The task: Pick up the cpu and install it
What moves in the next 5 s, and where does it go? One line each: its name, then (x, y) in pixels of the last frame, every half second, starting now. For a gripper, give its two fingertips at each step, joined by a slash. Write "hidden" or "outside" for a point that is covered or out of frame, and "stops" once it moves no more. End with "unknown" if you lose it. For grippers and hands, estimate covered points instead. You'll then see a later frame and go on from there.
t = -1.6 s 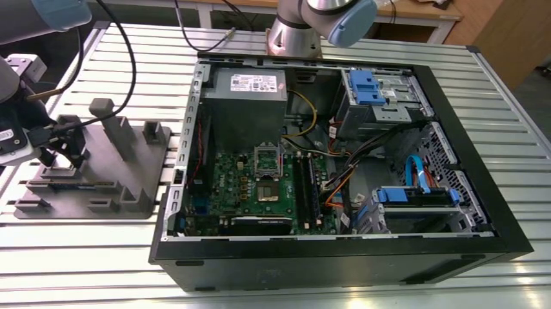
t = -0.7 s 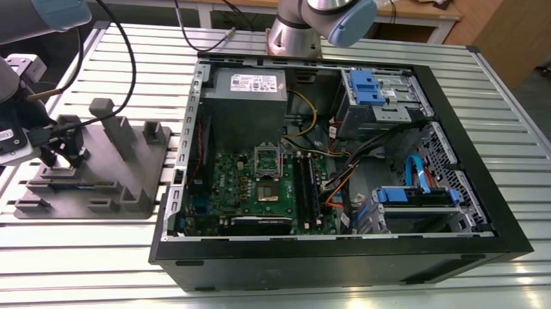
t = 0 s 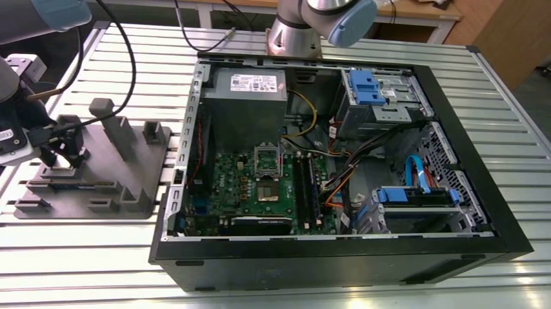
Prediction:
silver CPU chip: (62, 161) (61, 160) (60, 159) (59, 158) (57, 157) (56, 156) (56, 155) (56, 155) (54, 153) (51, 149) (48, 145)
gripper: (79, 170)/(58, 170) (79, 169)/(58, 169) (78, 168)/(57, 168) (77, 167)/(56, 167) (75, 165)/(54, 165) (74, 164)/(53, 164) (74, 164)/(53, 164) (74, 164)/(53, 164) (72, 162)/(51, 162) (70, 159)/(48, 159) (67, 154)/(44, 154)

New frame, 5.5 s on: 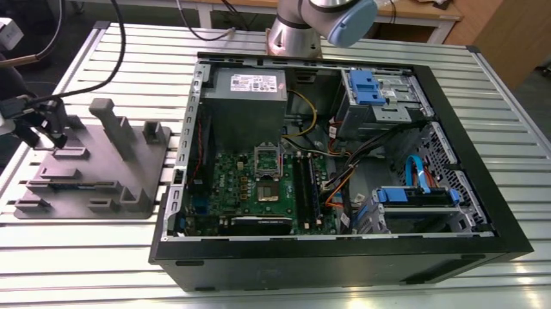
silver CPU chip: (46, 142) (41, 136) (36, 130) (33, 126) (31, 124) (31, 123) (30, 123) (29, 122) (26, 118) (23, 115) (21, 112)
gripper: (63, 150)/(41, 150) (60, 144)/(37, 144) (55, 137)/(31, 137) (51, 133)/(27, 133) (51, 132)/(27, 132) (51, 132)/(27, 132) (51, 132)/(26, 132) (49, 130)/(25, 130) (47, 128)/(23, 128) (45, 124)/(20, 124) (42, 121)/(17, 121)

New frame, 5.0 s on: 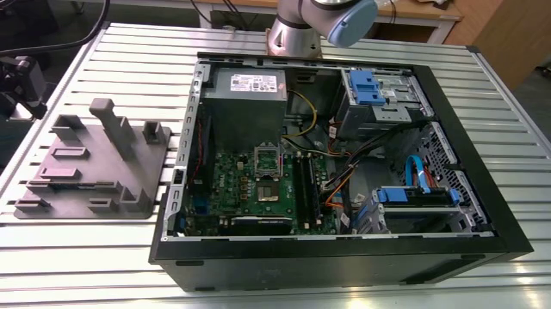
silver CPU chip: (21, 112) (19, 110) (19, 110) (18, 109) (17, 107) (15, 105) (14, 104) (12, 102) (12, 100) stops
gripper: (42, 121)/(17, 121) (41, 120)/(16, 120) (41, 120)/(16, 120) (40, 119)/(15, 119) (39, 117)/(13, 117) (37, 114)/(11, 114) (36, 113)/(10, 113) (34, 111)/(8, 111) stops

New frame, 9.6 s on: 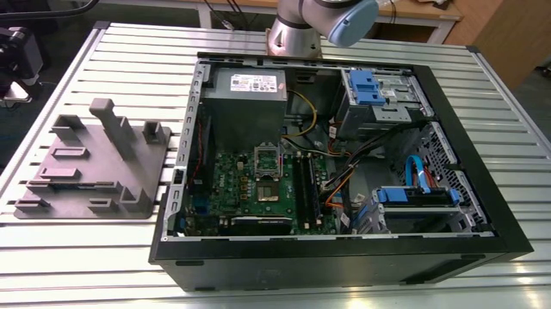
silver CPU chip: (17, 92) (15, 90) (14, 88) (17, 88) (22, 88) (27, 88) (33, 88) (40, 89) (47, 89) (55, 89) (65, 89)
gripper: (39, 102)/(12, 102) (36, 99)/(9, 99) (36, 99)/(9, 99) (40, 99)/(12, 99) (44, 99)/(17, 99) (49, 99)/(22, 99) (55, 99)/(28, 99) (62, 99)/(35, 99) (68, 99)/(41, 99) (76, 99)/(49, 99) (86, 100)/(59, 99)

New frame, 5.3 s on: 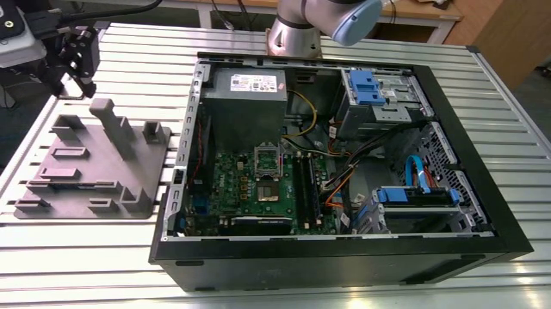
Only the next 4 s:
silver CPU chip: (71, 89) (79, 90) (87, 90) (93, 90) (95, 89) (96, 88) (96, 87) (98, 87) (105, 87)
gripper: (92, 100)/(65, 99) (99, 100)/(72, 99) (106, 100)/(79, 99) (112, 100)/(85, 100) (114, 100)/(87, 99) (113, 97)/(86, 97) (113, 97)/(86, 97) (116, 97)/(89, 97) (122, 97)/(95, 97)

